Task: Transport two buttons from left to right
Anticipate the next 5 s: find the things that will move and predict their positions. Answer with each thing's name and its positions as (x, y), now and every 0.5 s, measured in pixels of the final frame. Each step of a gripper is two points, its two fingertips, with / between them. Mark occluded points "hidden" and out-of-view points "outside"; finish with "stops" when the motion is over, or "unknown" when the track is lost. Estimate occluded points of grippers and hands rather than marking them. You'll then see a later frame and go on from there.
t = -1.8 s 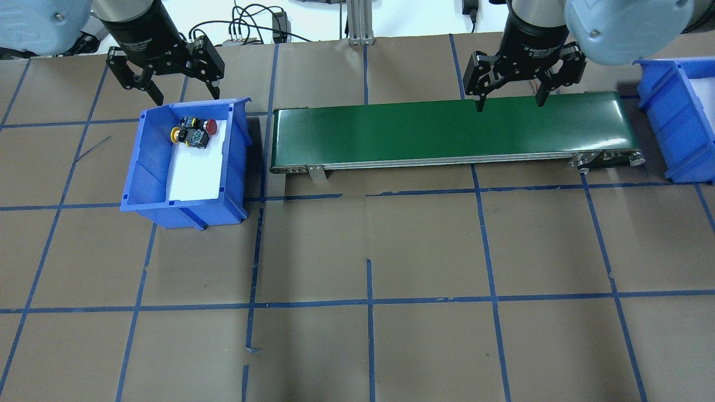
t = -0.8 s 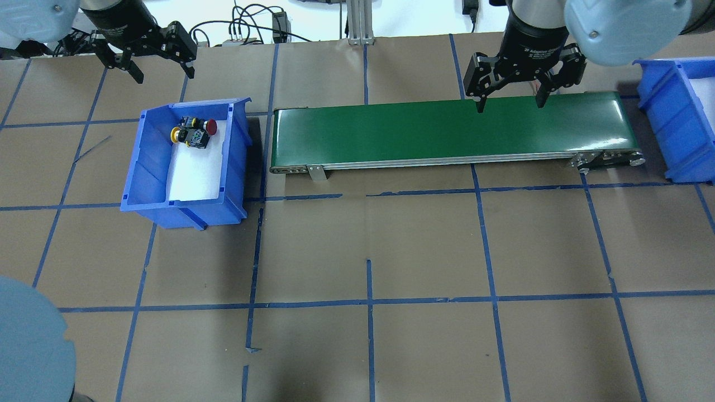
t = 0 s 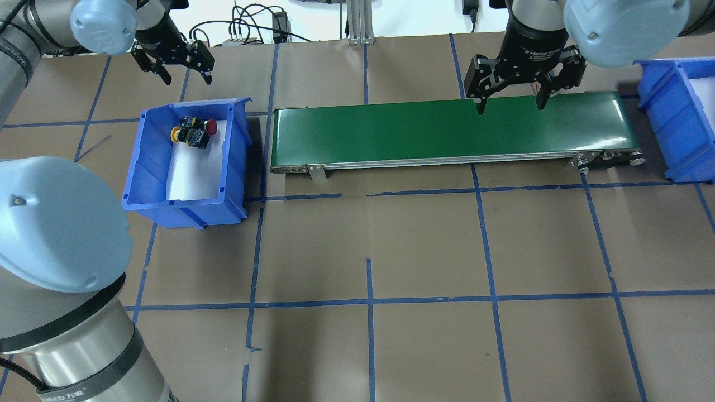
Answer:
red push button: (200, 125) (200, 125) (200, 125) (200, 125) (200, 125) (200, 125) (200, 125) (200, 125) (200, 125) (195, 121) (183, 104)
robot's left gripper: (171, 82)/(208, 82) (179, 99)/(214, 101) (178, 106)/(213, 109) (179, 109)/(212, 113) (183, 113)/(216, 117) (183, 113)/(216, 117) (182, 114)/(214, 119) (182, 116)/(214, 120) (183, 118)/(215, 123) (183, 118)/(211, 122) (164, 99)/(193, 103)

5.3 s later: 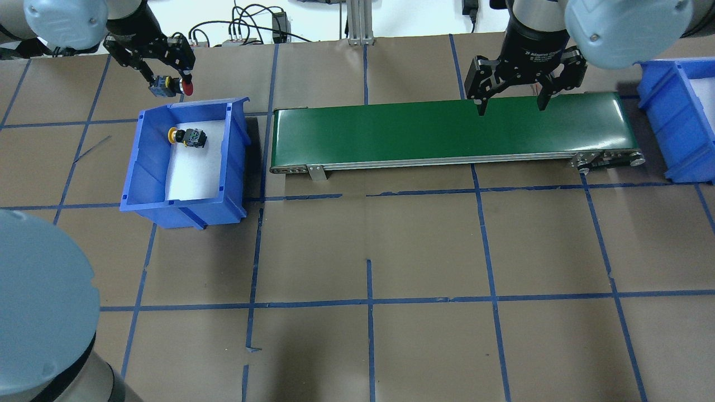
red push button: (172, 86) (228, 84) (275, 103) (301, 114) (309, 112) (317, 111) (323, 110) (328, 110) (333, 109) (340, 109) (346, 109)
robot's left gripper: (154, 80)/(188, 82) (208, 77)/(244, 76) (262, 100)/(295, 100) (284, 110)/(317, 109) (261, 97)/(301, 95) (183, 77)/(224, 79) (138, 85)/(177, 96) (138, 97)/(171, 114) (138, 92)/(169, 112) (138, 91)/(170, 111) (149, 104)/(176, 125)
robot's right gripper: (483, 111)/(539, 106) (484, 111)/(539, 106) (484, 111)/(539, 106) (484, 111)/(539, 106) (486, 111)/(542, 106) (487, 111)/(543, 106) (487, 111)/(543, 106) (487, 111)/(542, 106) (488, 108)/(544, 104) (499, 104)/(555, 101) (502, 99)/(558, 97)

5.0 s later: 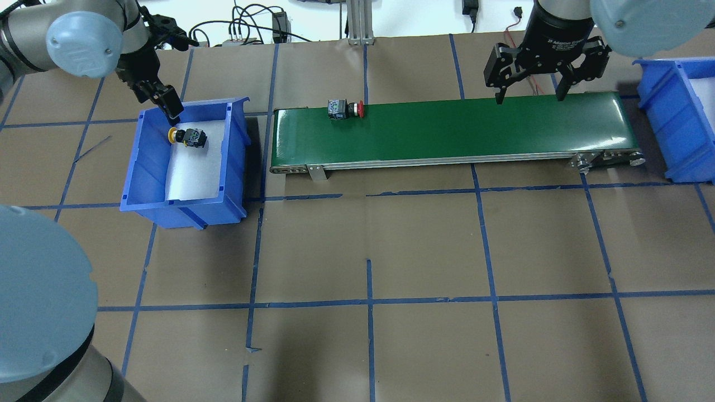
red push button: (346, 109) (351, 109) (358, 108) (364, 108) (371, 108) (377, 108) (383, 108) (390, 108) (397, 107) (428, 96) (475, 77)
yellow push button: (187, 137) (187, 137) (187, 137) (187, 137) (187, 137) (187, 137) (187, 137) (185, 136) (180, 130) (185, 122) (197, 113)
robot's left gripper: (151, 105)/(177, 127) (165, 106)/(178, 133) (173, 103)/(181, 132) (186, 103)/(192, 131) (189, 109)/(195, 136) (191, 117)/(197, 144) (193, 120)/(199, 147) (194, 123)/(200, 148) (193, 122)/(196, 134) (186, 111)/(189, 124) (174, 98)/(178, 112)
robot's right gripper: (502, 99)/(558, 97) (499, 98)/(556, 96) (487, 95)/(540, 88) (438, 105)/(481, 91) (409, 123)/(439, 99) (396, 117)/(415, 89) (380, 109)/(397, 81) (369, 113)/(384, 86) (374, 114)/(385, 90) (382, 112)/(389, 97) (399, 96)/(404, 84)

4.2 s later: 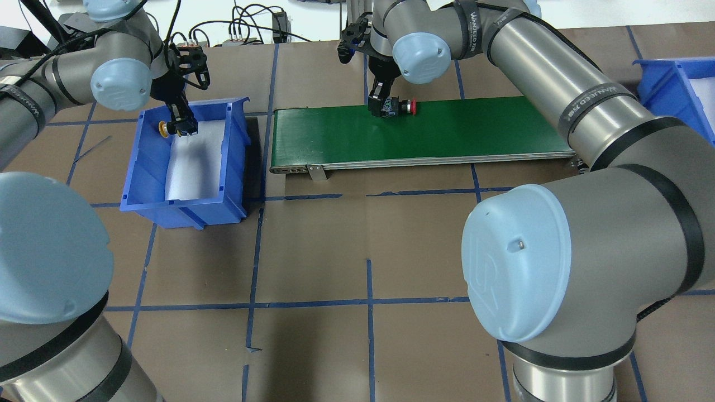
red push button: (400, 107) (447, 88) (495, 69) (533, 54) hidden hidden hidden hidden hidden hidden hidden
yellow push button: (178, 127) (190, 119) (202, 110) (219, 103) (255, 104) (286, 106) (312, 116) (319, 116) (325, 116) (330, 116) (336, 115)
robot's left gripper: (191, 119)/(194, 131) (180, 106)/(183, 119) (184, 94)/(189, 108) (236, 90)/(244, 104) (272, 92)/(282, 105) (295, 92)/(305, 104) (292, 76)/(316, 104) (241, 58)/(269, 84) (205, 59)/(238, 79) (186, 77)/(224, 88) (170, 99)/(212, 108)
robot's right gripper: (377, 114)/(386, 95) (385, 108)/(391, 95) (420, 84)/(426, 71) (531, 52)/(541, 41) (661, 54)/(675, 46) outside outside outside outside outside outside

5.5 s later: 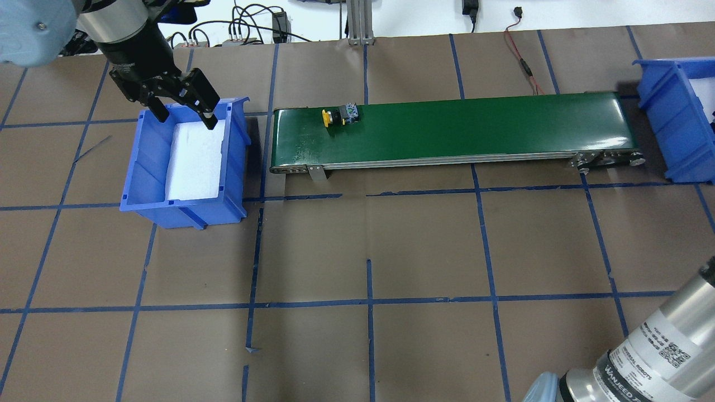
yellow push button: (341, 115) (347, 115) (353, 115) (359, 115) (365, 114) (371, 114) (377, 114) (384, 114) (390, 113) (394, 112) (407, 96)
robot's right gripper: outside outside (704, 71)/outside (623, 47)/(653, 30) (537, 56)/(557, 32) (472, 79)/(478, 51) (437, 98)/(440, 69) (422, 112)/(424, 82) (410, 117)/(411, 88) (408, 119)/(409, 91) (412, 106)/(413, 93)

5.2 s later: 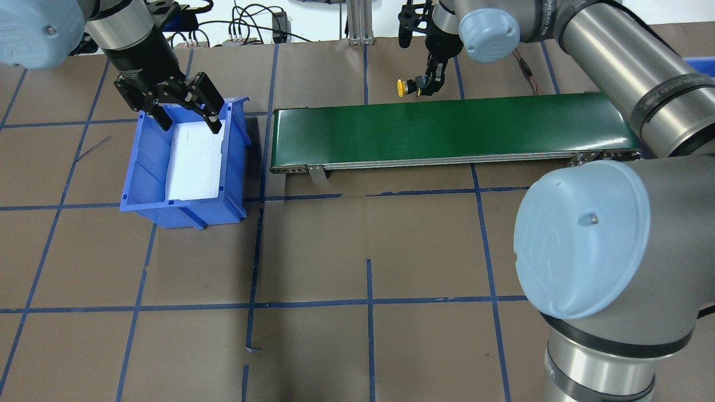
yellow push button: (416, 86) (514, 49) (628, 48) (700, 58) hidden (714, 85) (711, 91) (711, 97) stops
robot's right gripper: (427, 94)/(429, 80) (526, 57)/(531, 44) (657, 61)/(667, 50) outside outside outside outside (706, 107)/outside (704, 109)/outside (702, 109)/outside outside

